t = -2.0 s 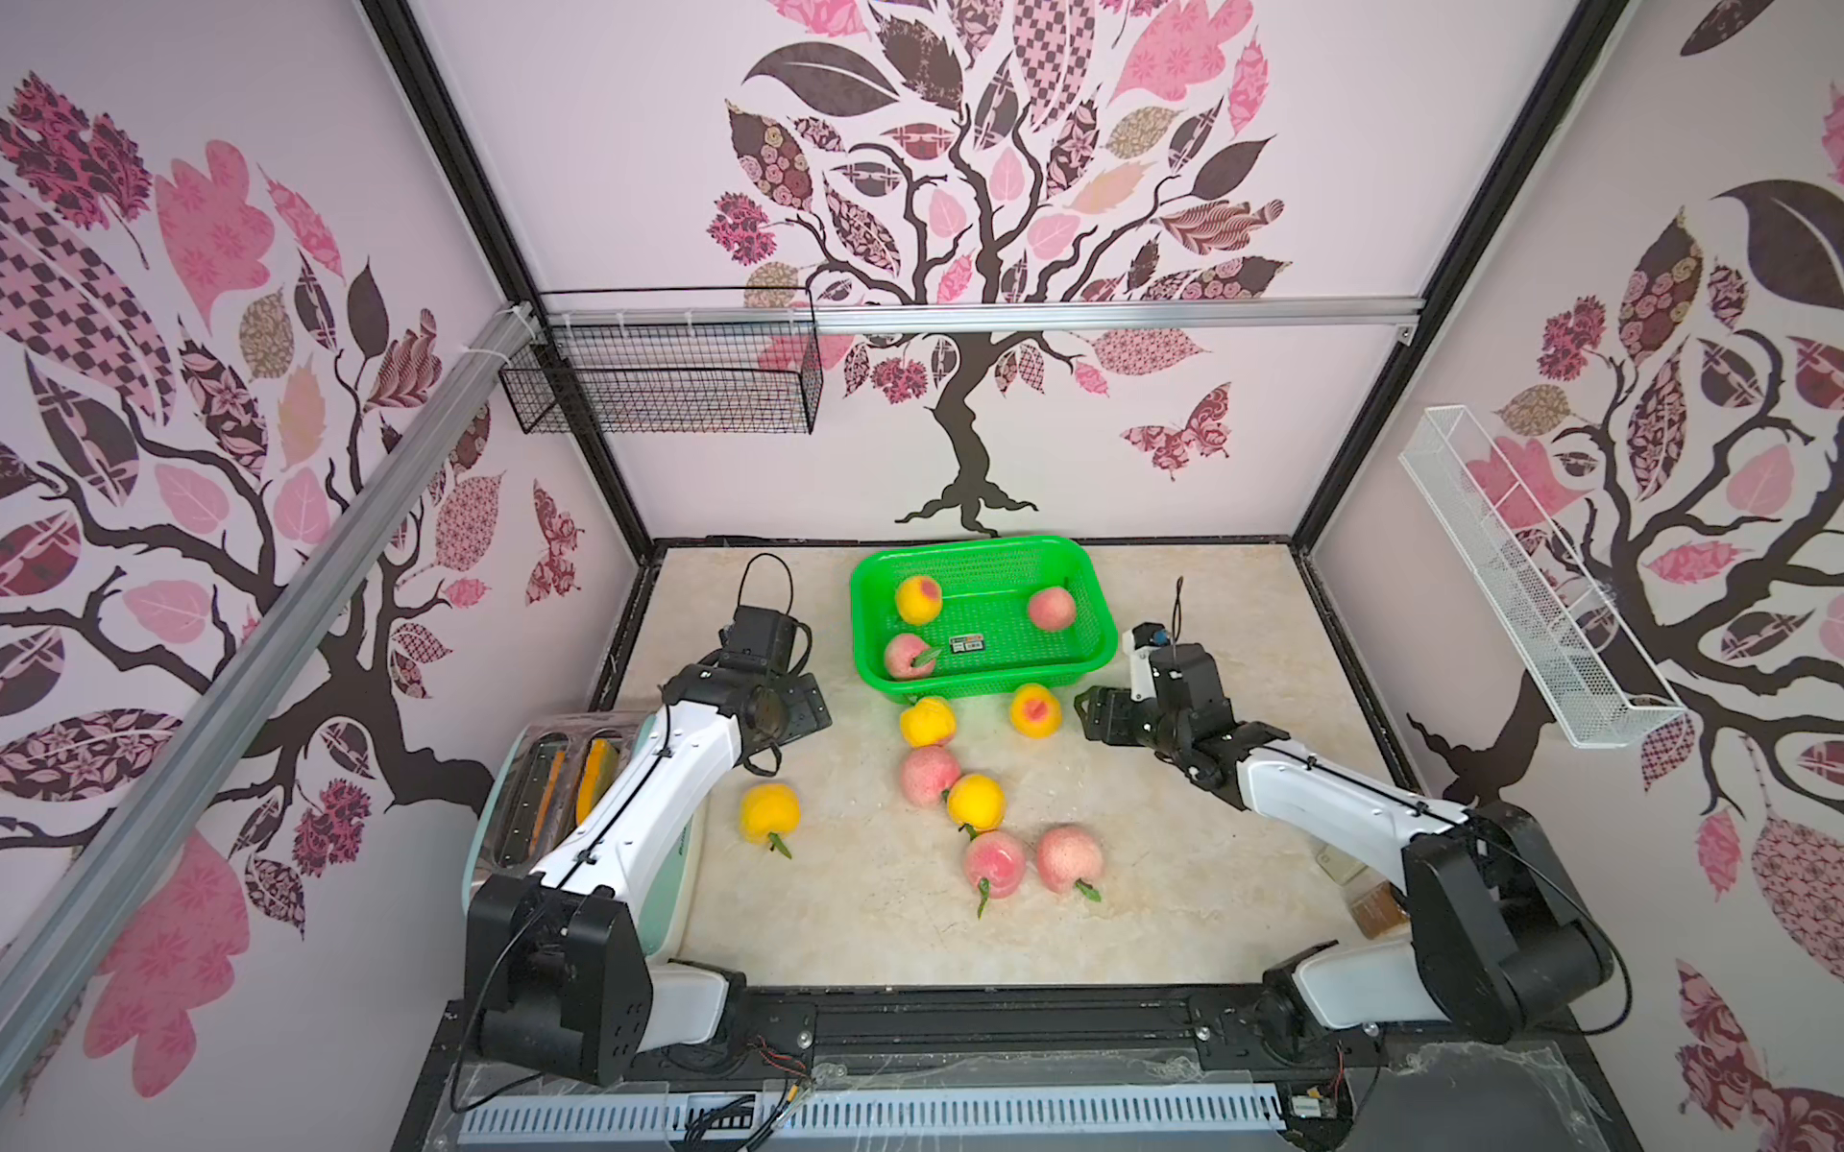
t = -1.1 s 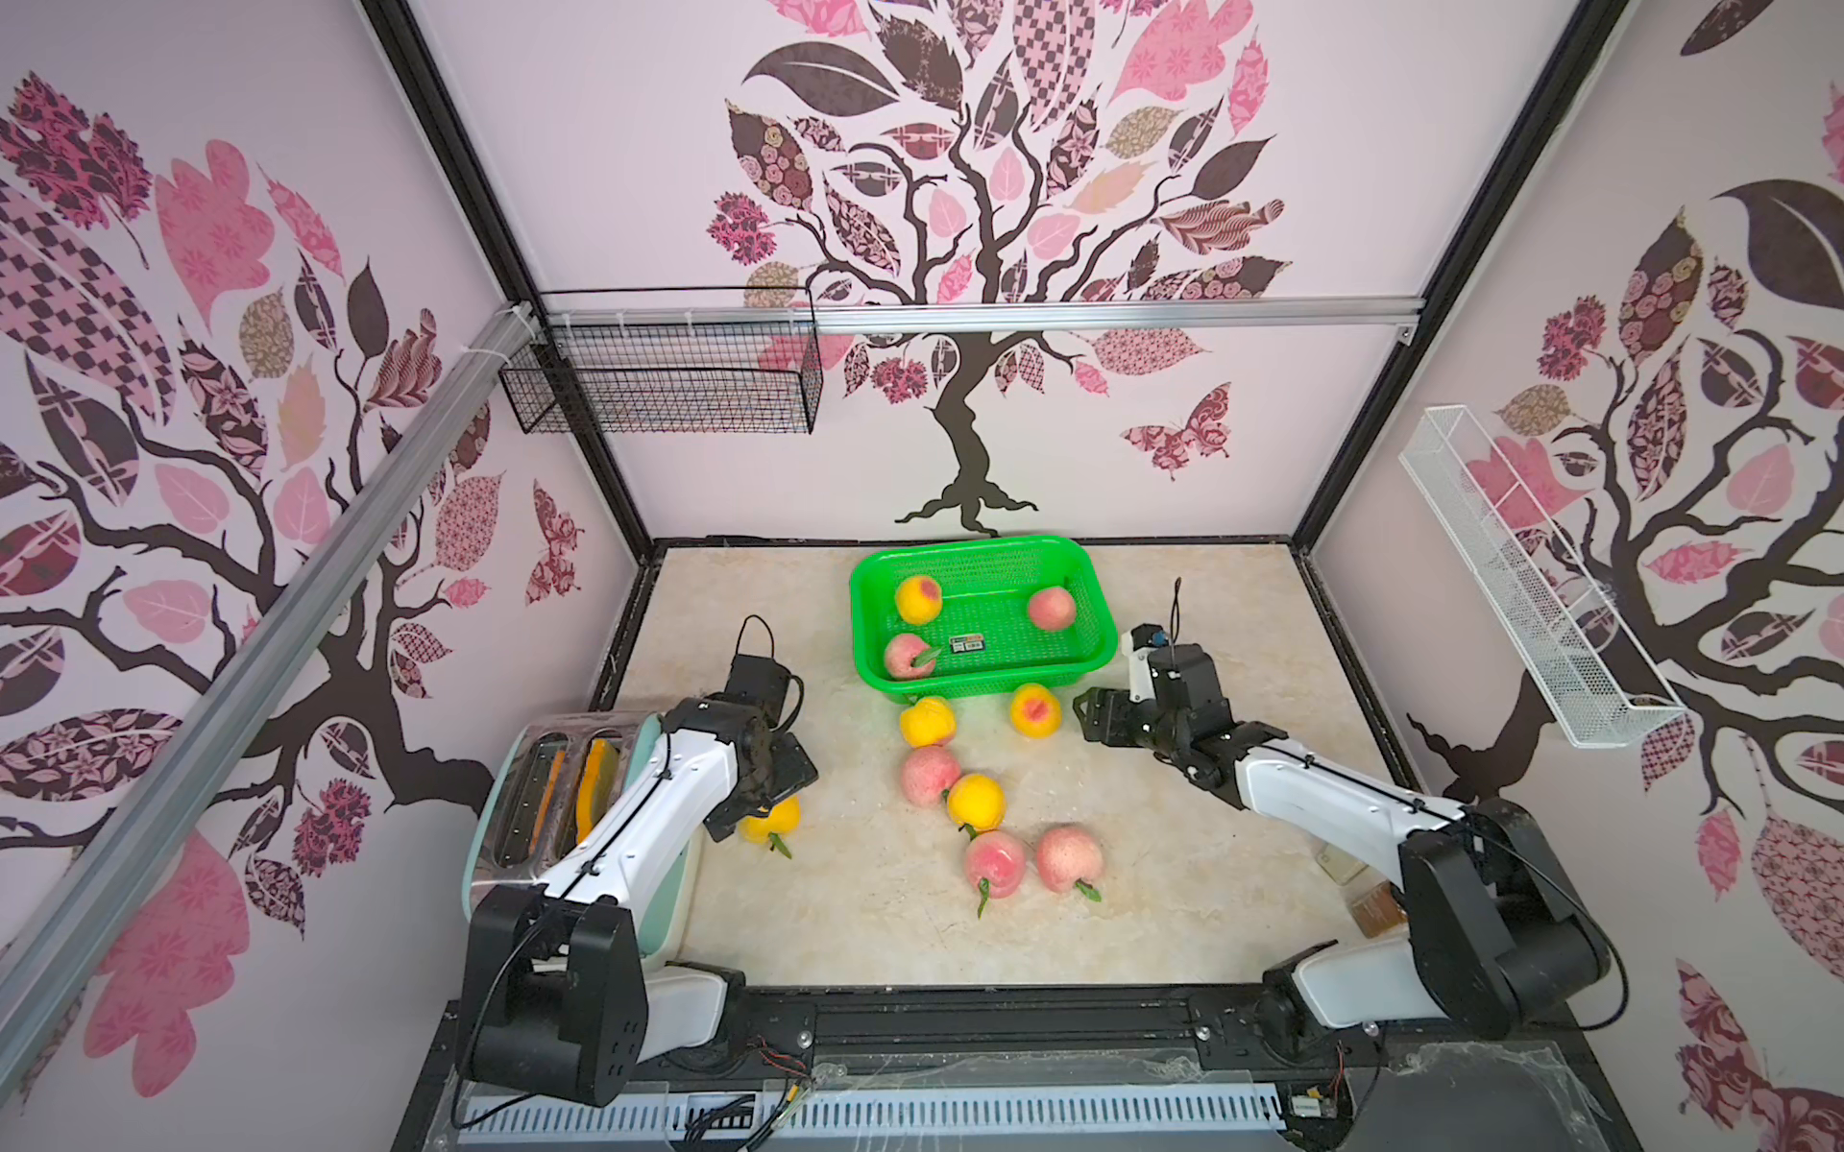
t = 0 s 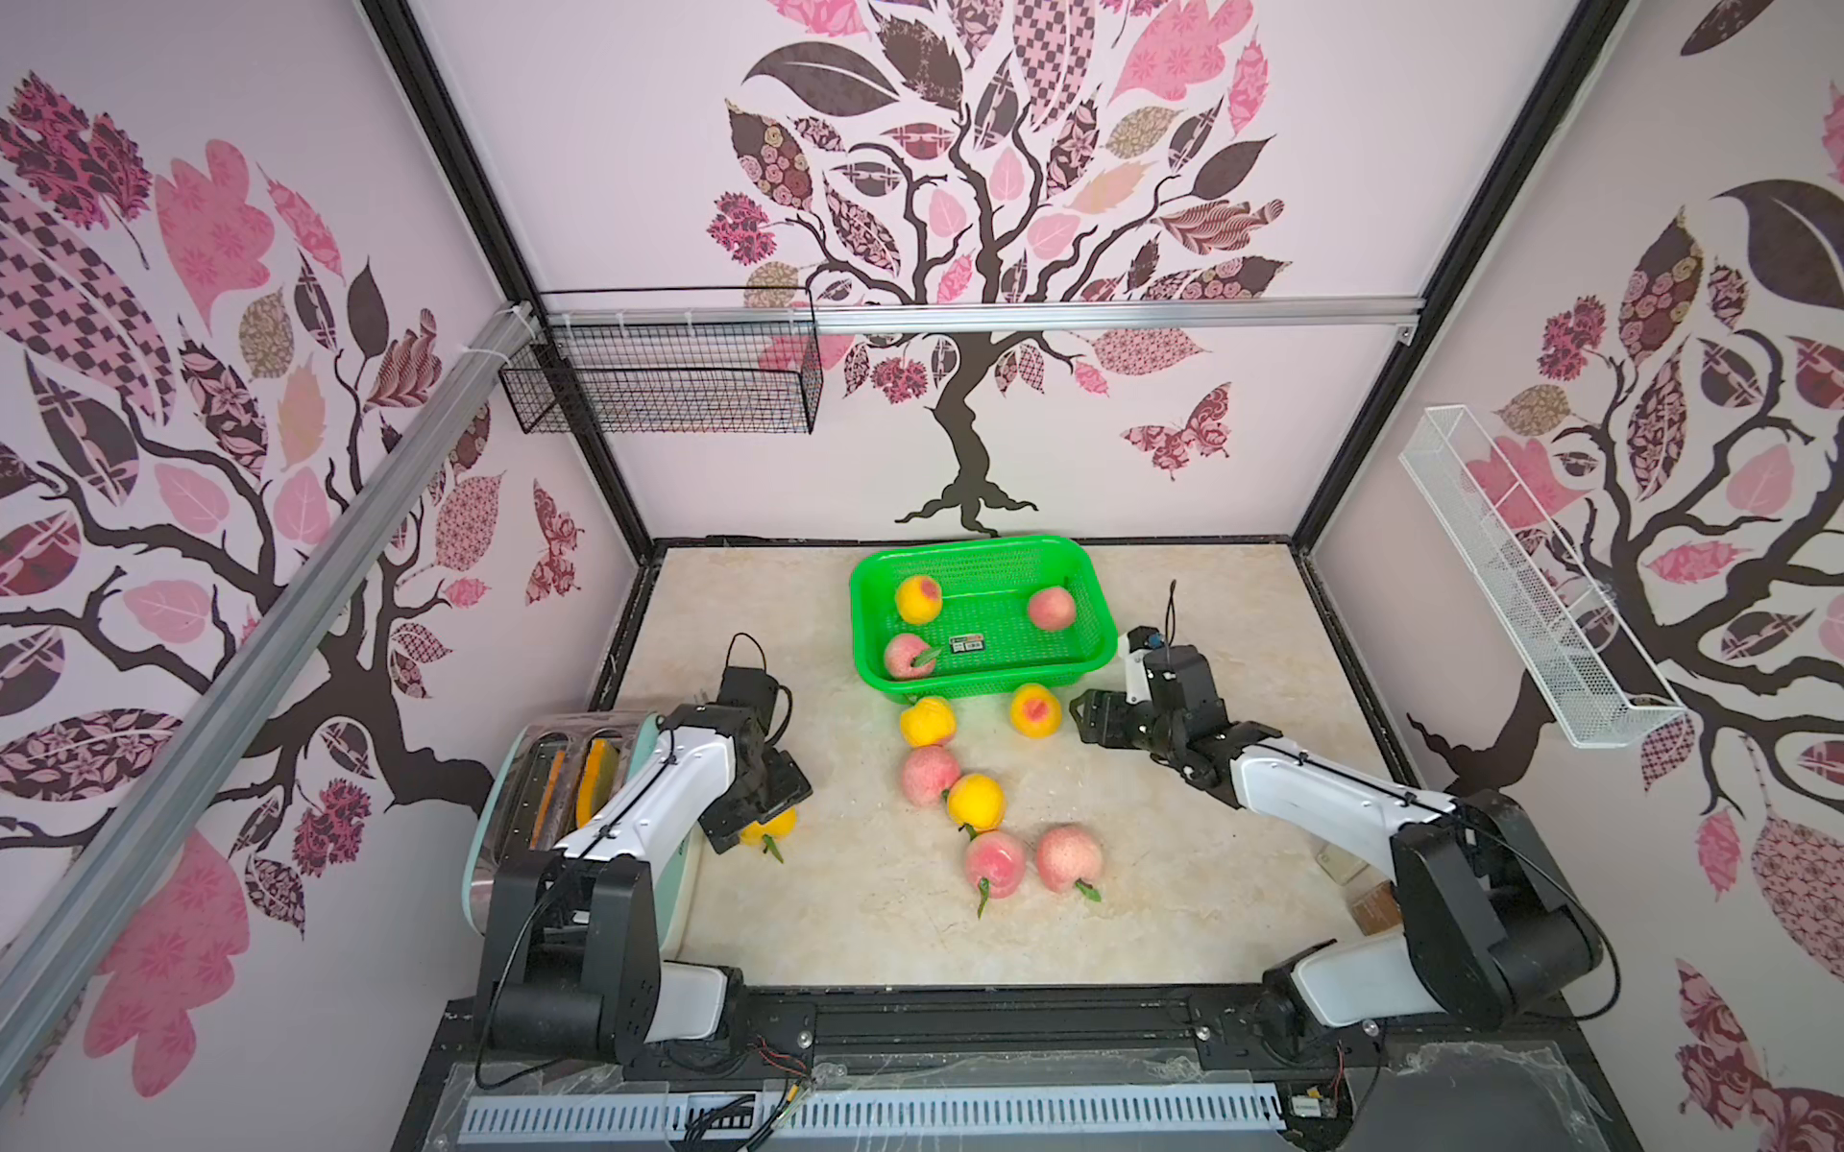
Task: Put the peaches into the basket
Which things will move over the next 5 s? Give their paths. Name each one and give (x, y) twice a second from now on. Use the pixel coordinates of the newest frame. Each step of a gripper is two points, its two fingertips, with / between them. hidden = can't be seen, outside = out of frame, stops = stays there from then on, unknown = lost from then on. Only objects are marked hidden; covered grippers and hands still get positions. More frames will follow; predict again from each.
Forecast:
yellow peach: (769, 812) (770, 808) (776, 779) (782, 727) (803, 664) (845, 594) (896, 548) (931, 563) (954, 580) (950, 594) (942, 596)
robot's left gripper: (737, 837)/(792, 801) (745, 830)/(792, 799) (750, 797)/(796, 767) (752, 738)/(798, 709) (767, 692)/(811, 663) (825, 596)/(864, 570) (872, 561)/(911, 538) (909, 570)/(947, 550) (927, 589)/(964, 572) (931, 605)/(968, 589) (913, 603)/(955, 594)

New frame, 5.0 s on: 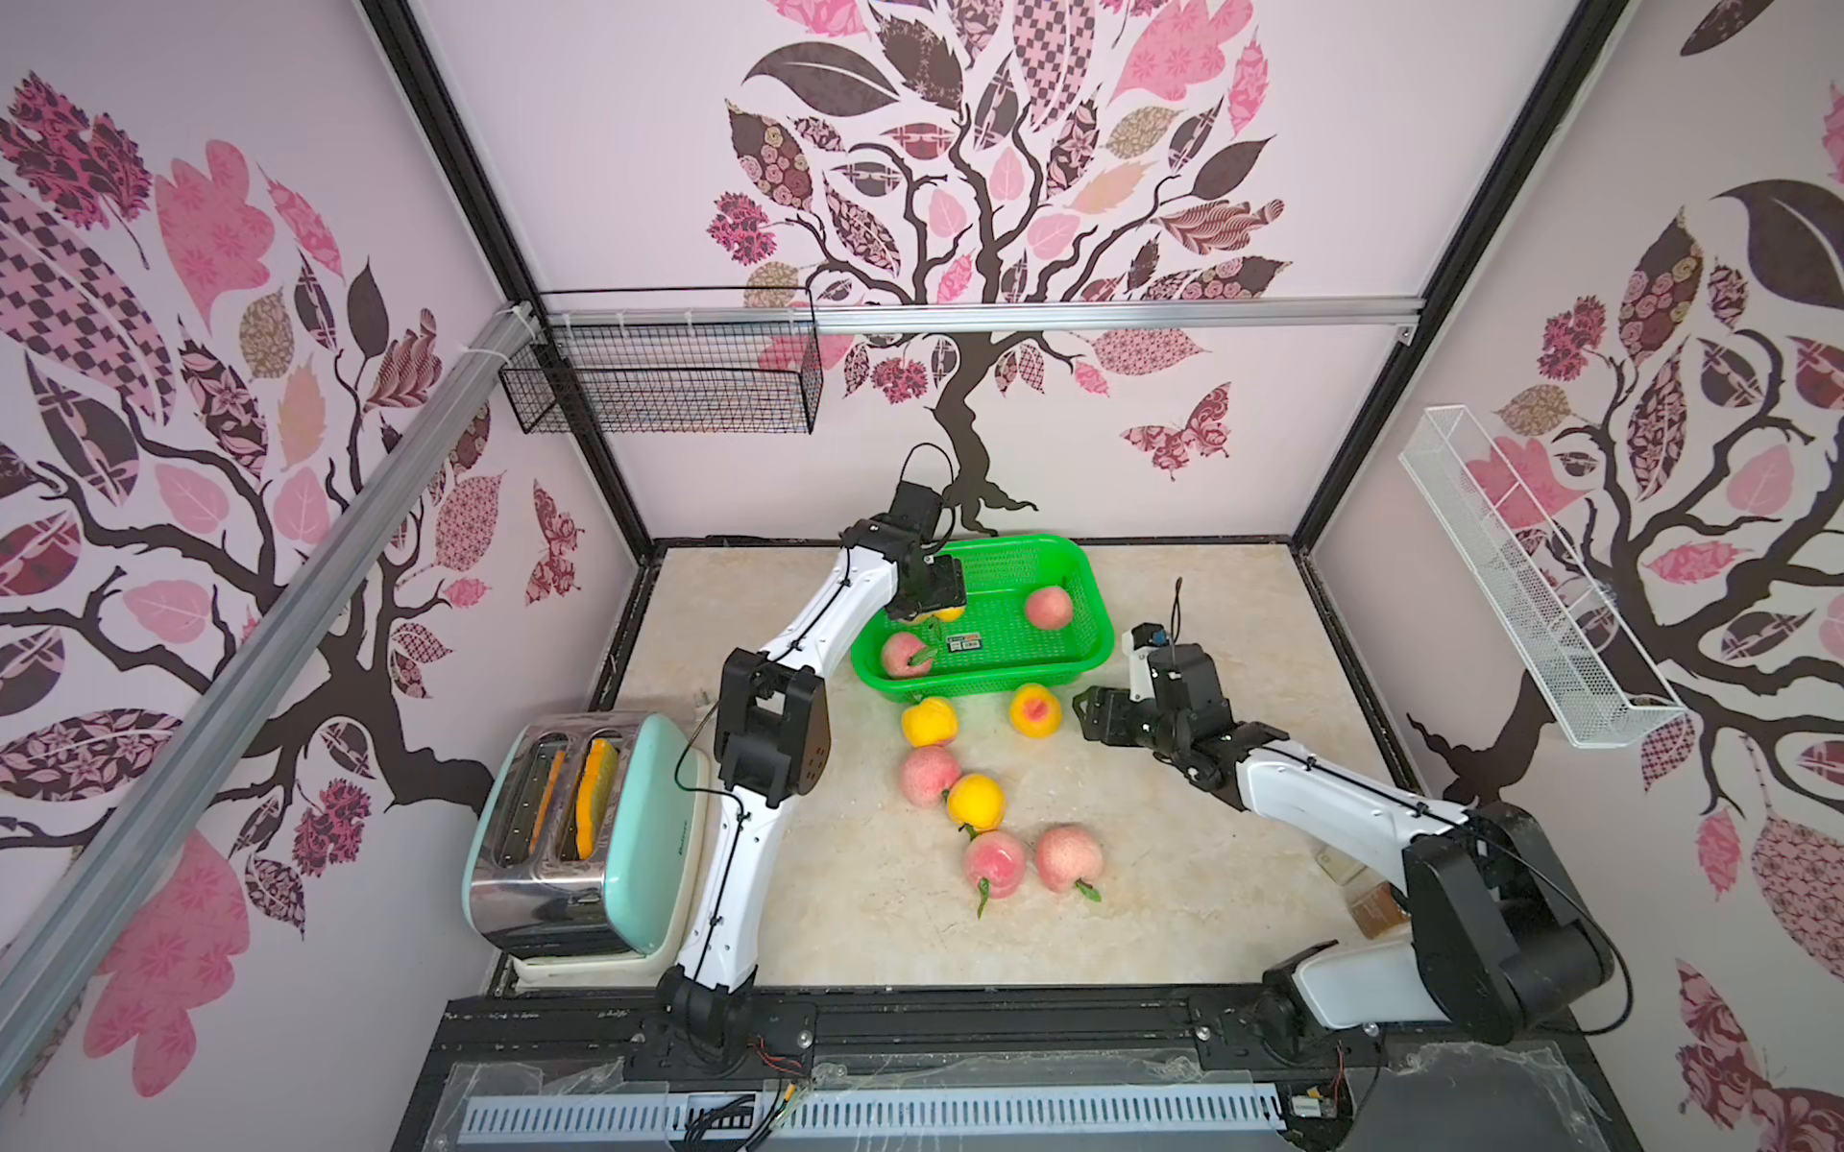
robot's left gripper: (913, 603)/(955, 594) (929, 606)/(973, 604) (925, 625)/(967, 626) (918, 624)/(970, 626) (919, 635)/(974, 637) (924, 601)/(982, 601) (915, 606)/(975, 606) (834, 653)/(895, 643) (818, 707)/(877, 691) (802, 721)/(858, 697) (803, 732)/(858, 707)
robot's right gripper: (1073, 702)/(1120, 704) (1073, 702)/(1120, 704) (1073, 702)/(1120, 704) (1073, 702)/(1120, 704) (1073, 702)/(1120, 704) (1073, 702)/(1120, 704) (1069, 705)/(1115, 707) (1065, 708)/(1111, 710) (1061, 716)/(1107, 718) (1068, 731)/(1115, 731) (1086, 793)/(1134, 795)

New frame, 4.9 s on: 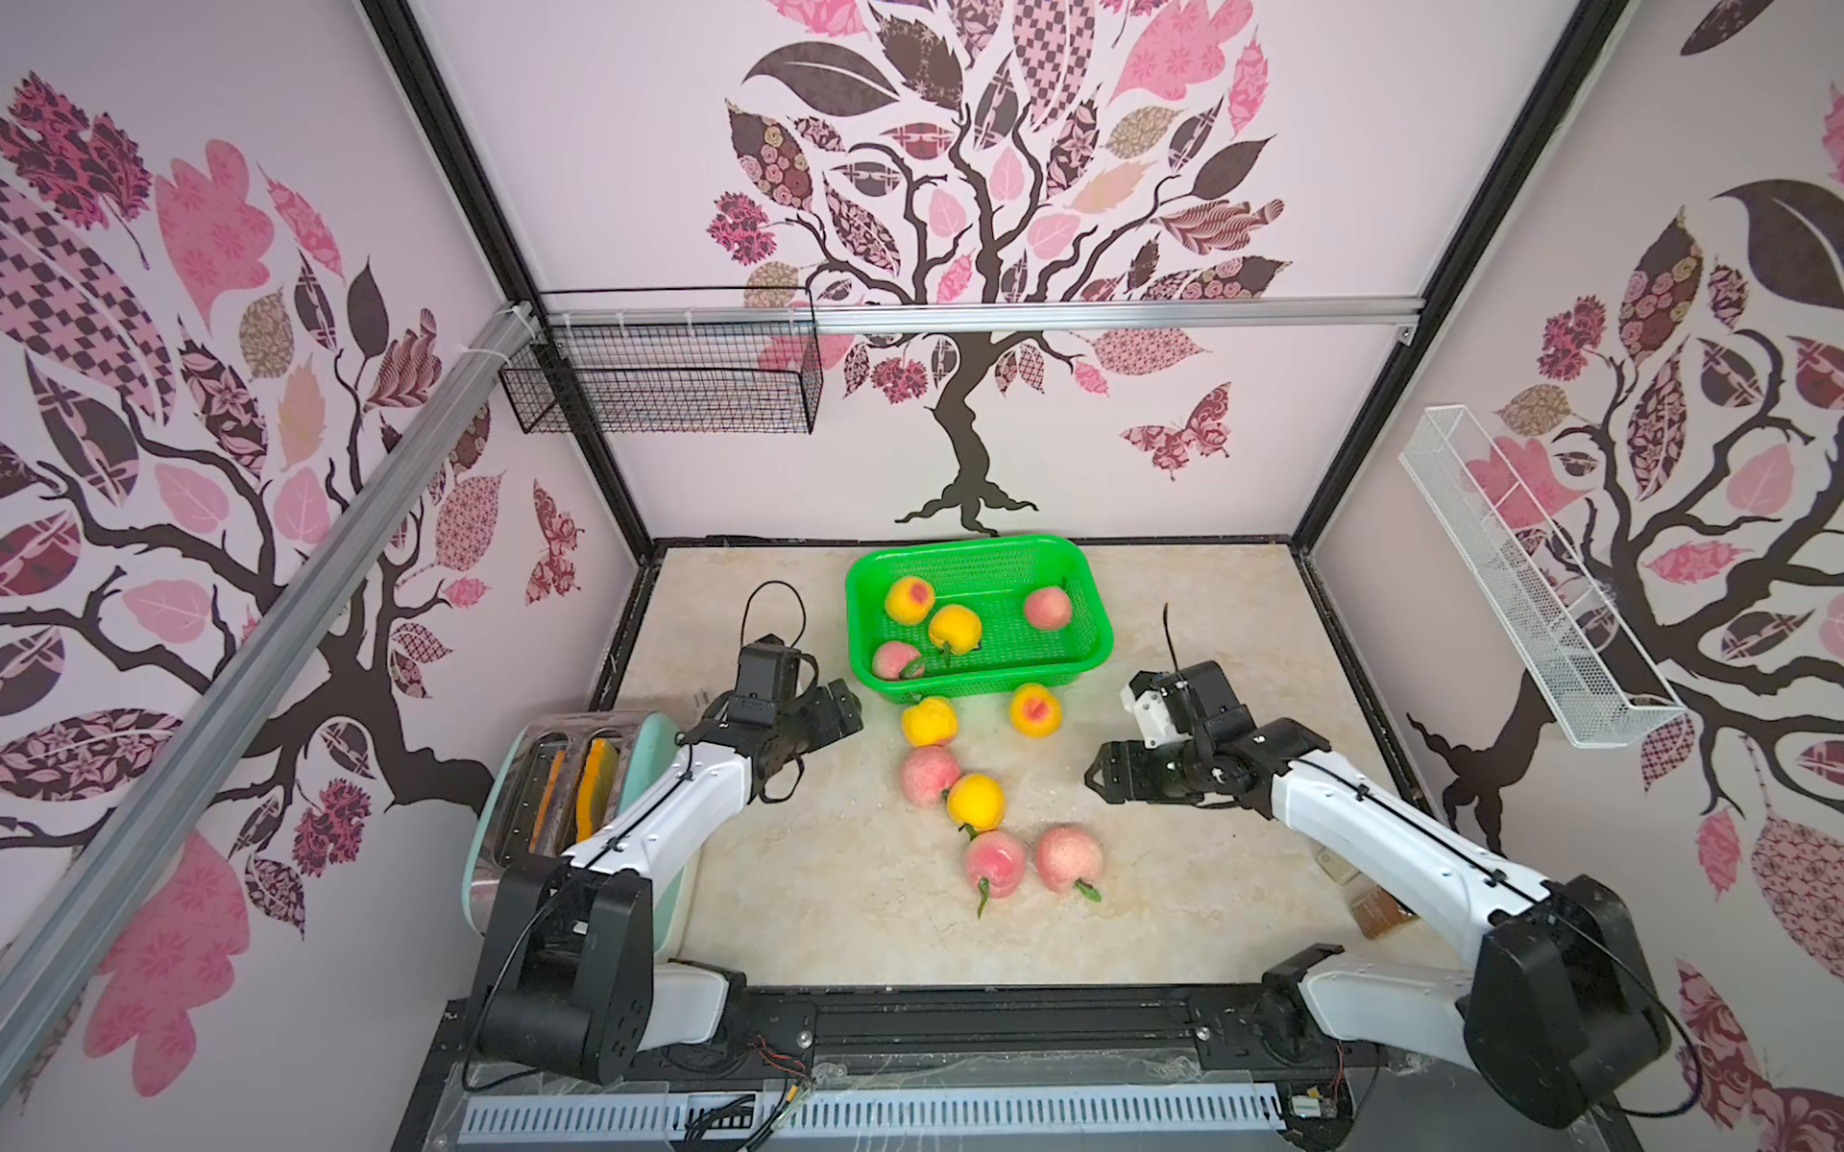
pale pink peach: (1069, 855) (1069, 855) (1066, 852) (1063, 848) (1059, 842) (1055, 839) (1057, 796) (1060, 743) (1019, 613) (1010, 565) (1007, 567)
robot's right gripper: (1085, 781)/(1134, 781) (1061, 864)/(1111, 853) (1060, 868)/(1112, 850) (1051, 866)/(1104, 846) (1040, 846)/(1096, 824) (1036, 845)/(1084, 825) (1036, 841)/(1083, 821) (1034, 746)/(1085, 723) (989, 606)/(1040, 588) (983, 560)/(1029, 546) (991, 575)/(1035, 564)

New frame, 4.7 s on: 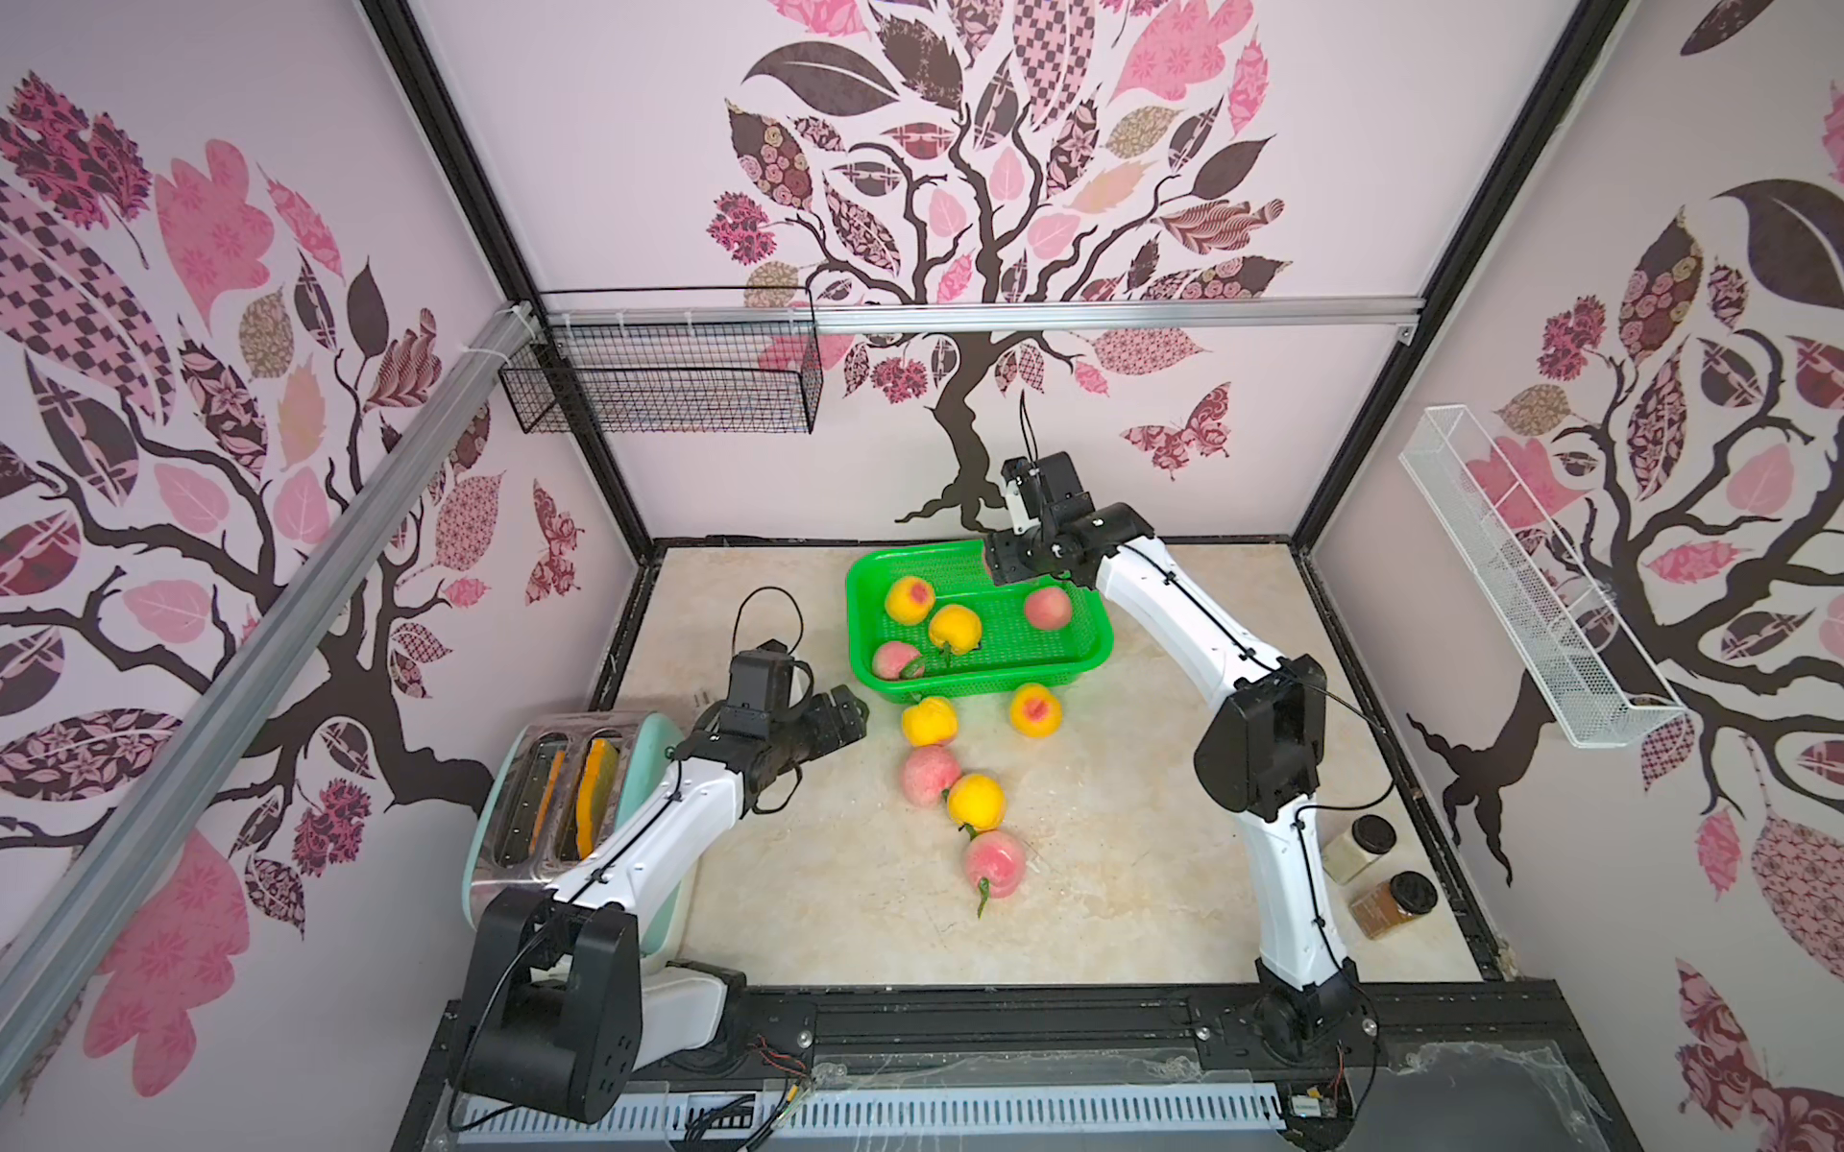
pale pink peach: (1011, 556) (1004, 576) (999, 590) stops
robot's left gripper: (813, 735)/(867, 711) (813, 738)/(866, 714) (813, 740)/(866, 716) (814, 740)/(868, 716) (815, 740)/(868, 716) (815, 741)/(868, 717) (813, 744)/(867, 720) (811, 741)/(866, 720) (805, 738)/(860, 715) (835, 755)/(891, 737) (850, 785)/(900, 759)
robot's right gripper: (989, 558)/(1035, 545) (987, 584)/(1030, 572) (981, 601)/(1022, 590) (977, 599)/(1023, 589) (977, 572)/(1027, 562) (977, 577)/(1027, 567) (989, 573)/(1041, 564) (1024, 621)/(1078, 610) (1044, 682)/(1097, 670) (1038, 705)/(1090, 693) (1037, 702)/(1089, 691)

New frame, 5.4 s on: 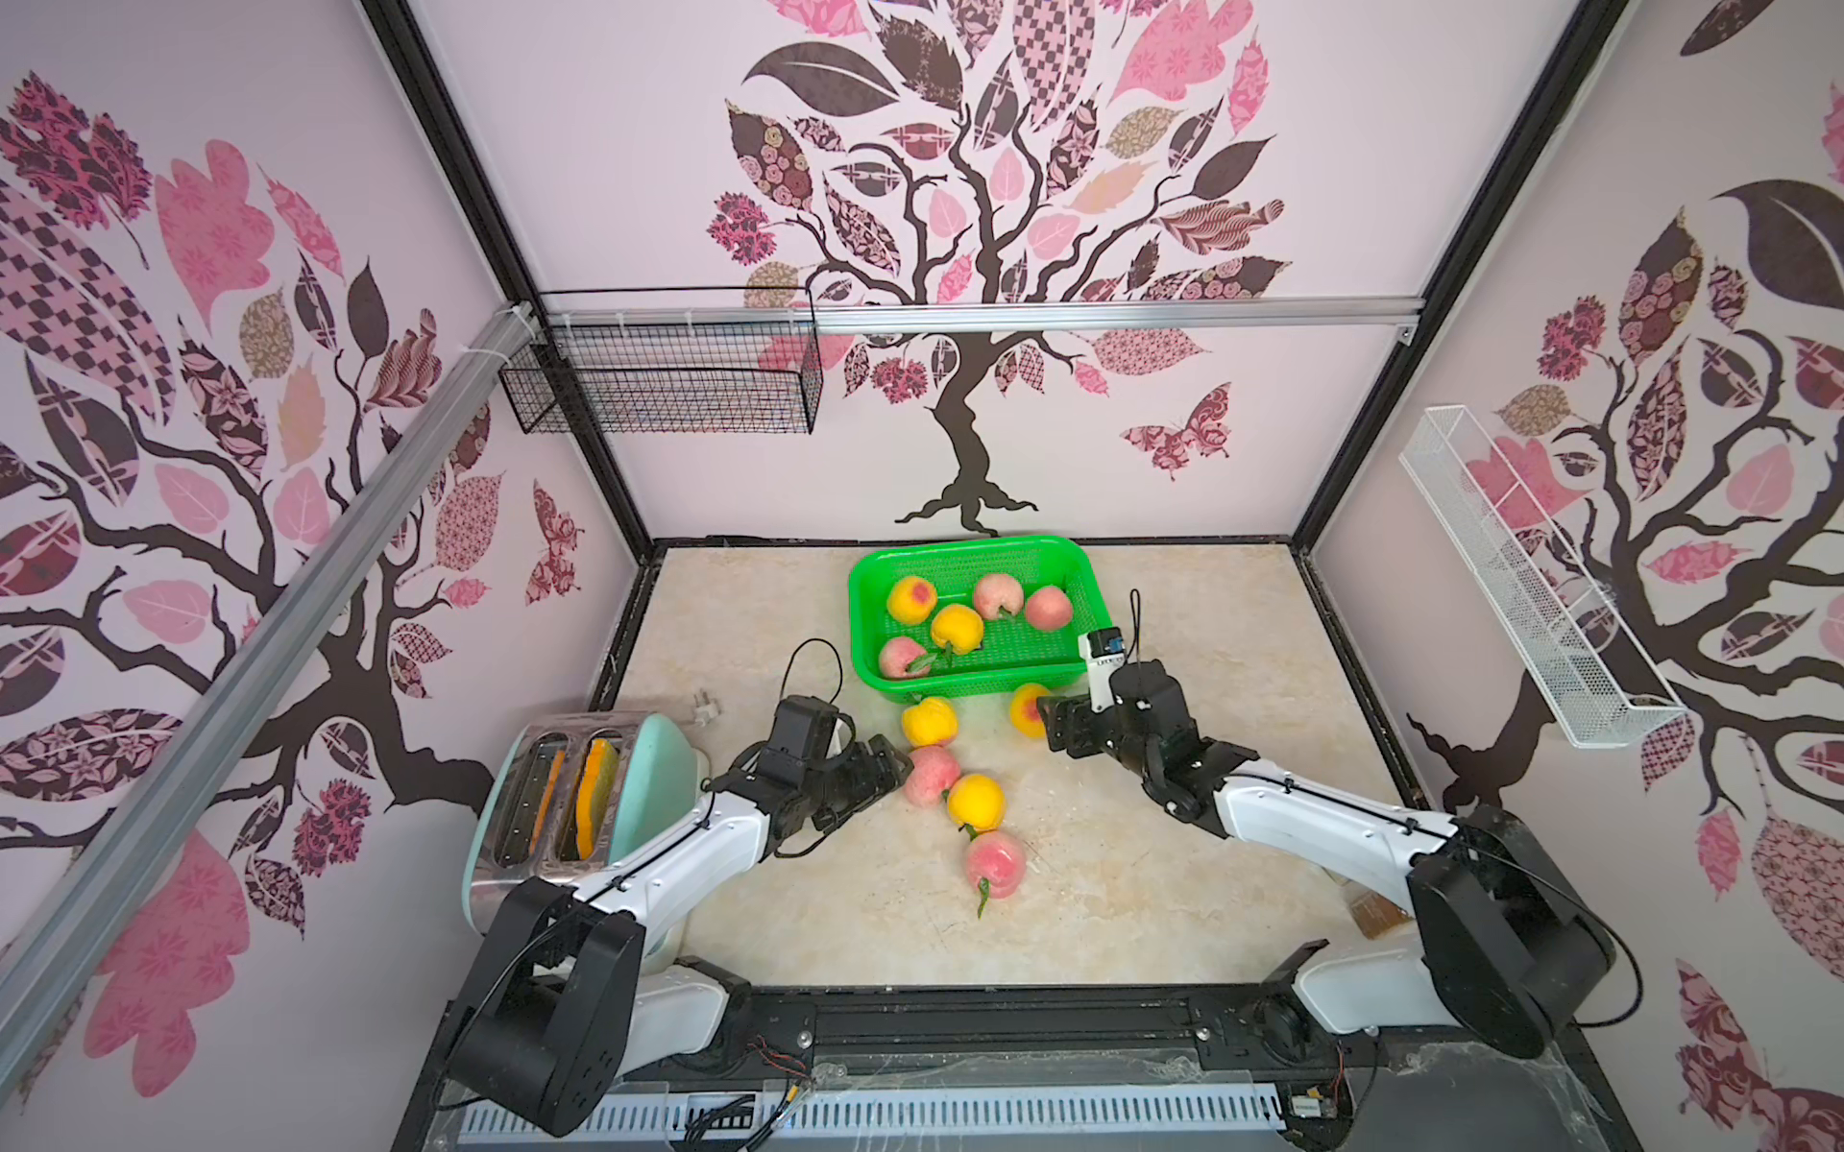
pink peach: (928, 775) (928, 775) (928, 775) (928, 775) (928, 774) (928, 773) (928, 772) (928, 769) (920, 769) (922, 744) (920, 695)
robot's left gripper: (865, 798)/(912, 767) (887, 793)/(932, 761) (899, 801)/(945, 769) (901, 796)/(947, 763) (906, 794)/(948, 762) (909, 790)/(946, 760) (910, 789)/(946, 760) (906, 787)/(942, 759) (897, 786)/(935, 757) (897, 765)/(935, 737) (889, 711)/(928, 685)

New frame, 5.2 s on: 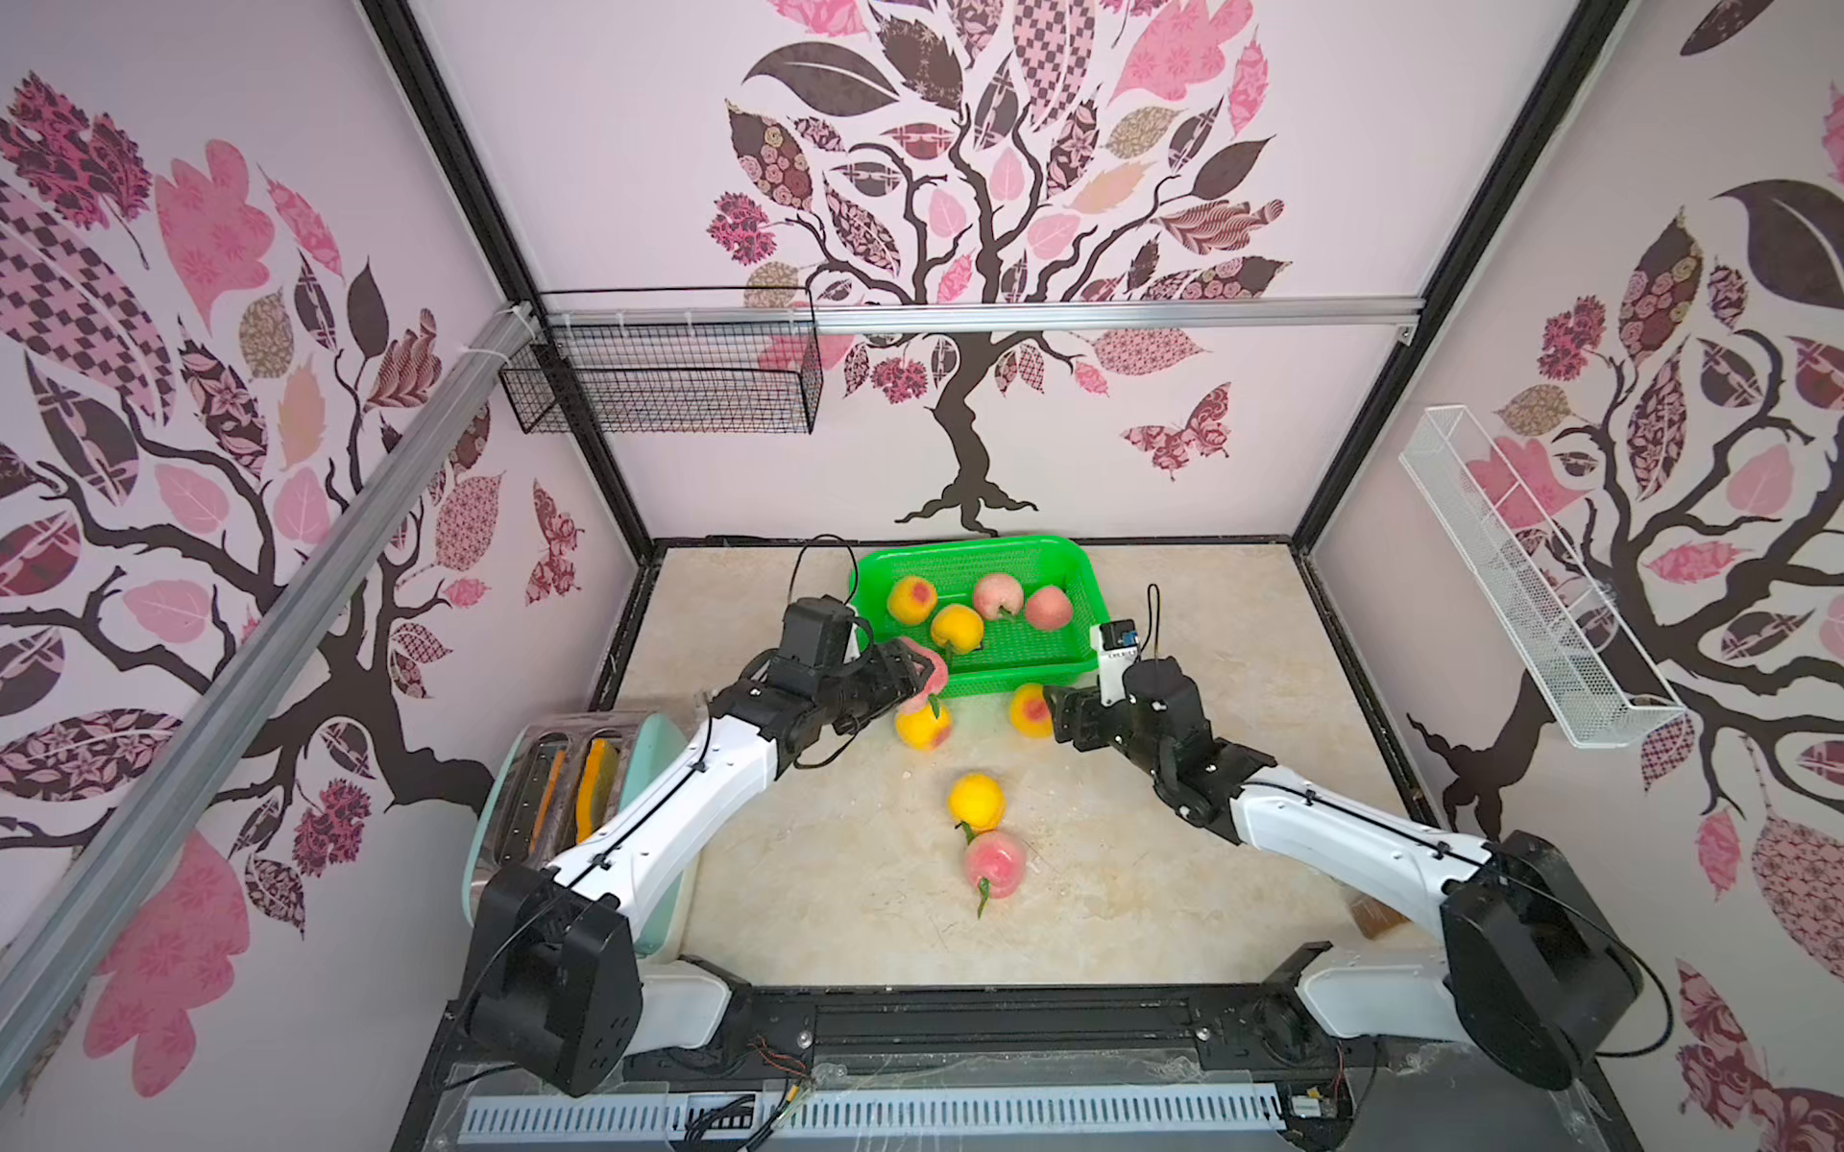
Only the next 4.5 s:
pink peach: (919, 674) (931, 648) (954, 625) (992, 619) (1007, 621) (1007, 631) stops
robot's left gripper: (890, 694)/(930, 668) (903, 663)/(944, 640) (927, 636)/(969, 616) (979, 619)/(1021, 604) (984, 631)/(1026, 616) (991, 639)/(1035, 625) (988, 643)/(1036, 627) (988, 642)/(1037, 625) (987, 642)/(1036, 625) (985, 615)/(1036, 598)

